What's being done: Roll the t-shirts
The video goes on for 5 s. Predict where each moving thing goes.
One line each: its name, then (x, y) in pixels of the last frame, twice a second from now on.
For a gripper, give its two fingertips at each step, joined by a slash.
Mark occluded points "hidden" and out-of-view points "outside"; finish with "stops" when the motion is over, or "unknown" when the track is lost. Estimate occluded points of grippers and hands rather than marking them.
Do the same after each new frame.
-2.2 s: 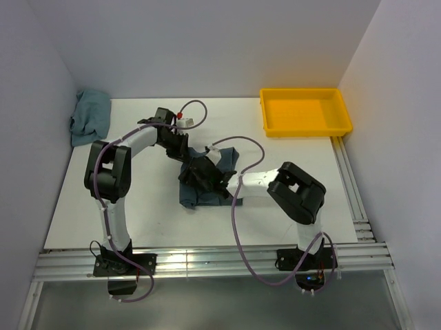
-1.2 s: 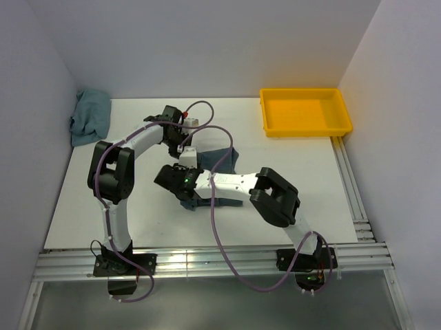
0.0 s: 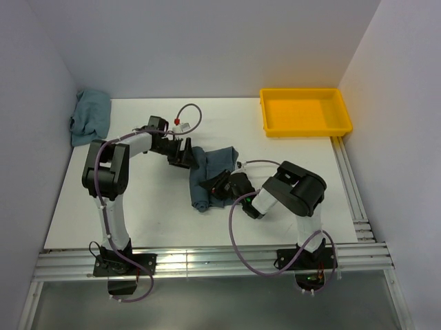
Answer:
robot's left gripper: (189, 167)/(198, 167) (195, 166)/(195, 166) (189, 166)/(189, 166) (187, 166)/(187, 166) (181, 161)/(194, 163) (183, 160)/(193, 160) (195, 165)/(196, 165) (194, 165)/(194, 165) (192, 166)/(192, 166) (186, 164)/(197, 166) (182, 161)/(192, 161)
robot's right gripper: (201, 184)/(202, 186) (196, 180)/(202, 184) (181, 174)/(193, 176) (183, 181)/(194, 181) (191, 184)/(197, 184) (197, 182)/(200, 184) (197, 181)/(202, 185) (187, 177)/(200, 179) (189, 181)/(201, 180) (195, 183)/(199, 183) (201, 182)/(203, 183)

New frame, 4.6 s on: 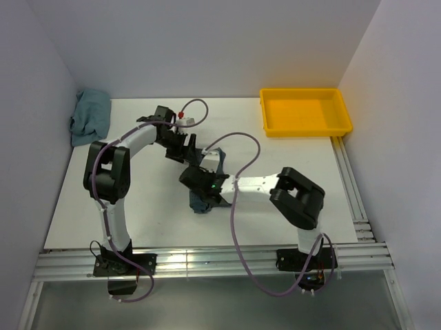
robot's left gripper: (184, 162)/(197, 163) (184, 164)/(194, 164) (190, 168)/(193, 167) (189, 165)/(193, 165) (189, 165)/(193, 165) (185, 160)/(198, 162) (184, 159)/(195, 159) (190, 168)/(197, 167) (195, 167)/(196, 167) stops
robot's right gripper: (197, 183)/(201, 183) (200, 182)/(202, 183) (194, 182)/(197, 185) (183, 178)/(197, 181) (184, 181)/(197, 181) (191, 184)/(198, 185) (199, 183)/(203, 185) (197, 182)/(200, 184) (192, 179)/(200, 184) stops

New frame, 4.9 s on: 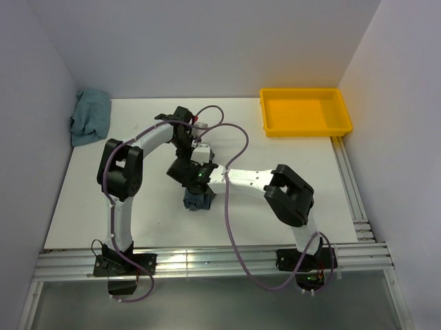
robot's left gripper: (195, 167)/(196, 167) (188, 163)/(199, 166) (187, 161)/(200, 164) (191, 165)/(202, 167) (196, 166)/(200, 167) (200, 167)/(200, 167) (200, 167)/(200, 167) (200, 166)/(200, 166) (200, 165)/(200, 165) (198, 163)/(202, 164) (192, 139)/(205, 142)
robot's right gripper: (191, 179)/(202, 179) (196, 182)/(201, 182) (200, 182)/(203, 183) (200, 183)/(203, 184) (201, 182)/(203, 184) (200, 181)/(211, 186) (204, 180)/(218, 185) (200, 176)/(215, 180) (197, 173)/(208, 177) (201, 173)/(204, 175) (205, 172)/(208, 173)

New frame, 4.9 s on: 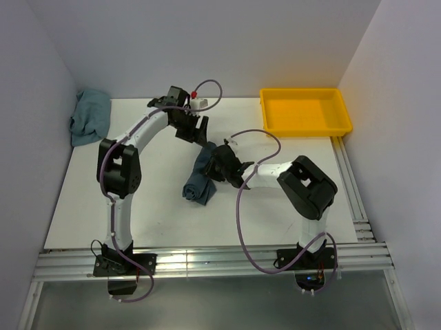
dark blue t-shirt: (203, 174) (221, 148) (259, 111) (287, 93) (296, 94) (295, 96) stops
robot's left gripper: (193, 142)/(206, 145) (156, 119)/(169, 120) (152, 126)/(165, 128) (152, 130)/(164, 131) (152, 131)/(164, 132) (152, 130)/(164, 131) (153, 129)/(165, 130) (153, 128)/(166, 129) (154, 128)/(167, 130) (148, 128)/(161, 130) (140, 139)/(154, 142)
robot's right gripper: (203, 172)/(207, 173) (218, 158)/(222, 160) (264, 100)/(267, 103) (286, 92)/(288, 95) (296, 90)/(297, 94) (295, 93)/(296, 98) (294, 93)/(296, 104) (296, 97)/(297, 110) (299, 90)/(300, 105) (294, 90)/(297, 106) (257, 129)/(268, 141)

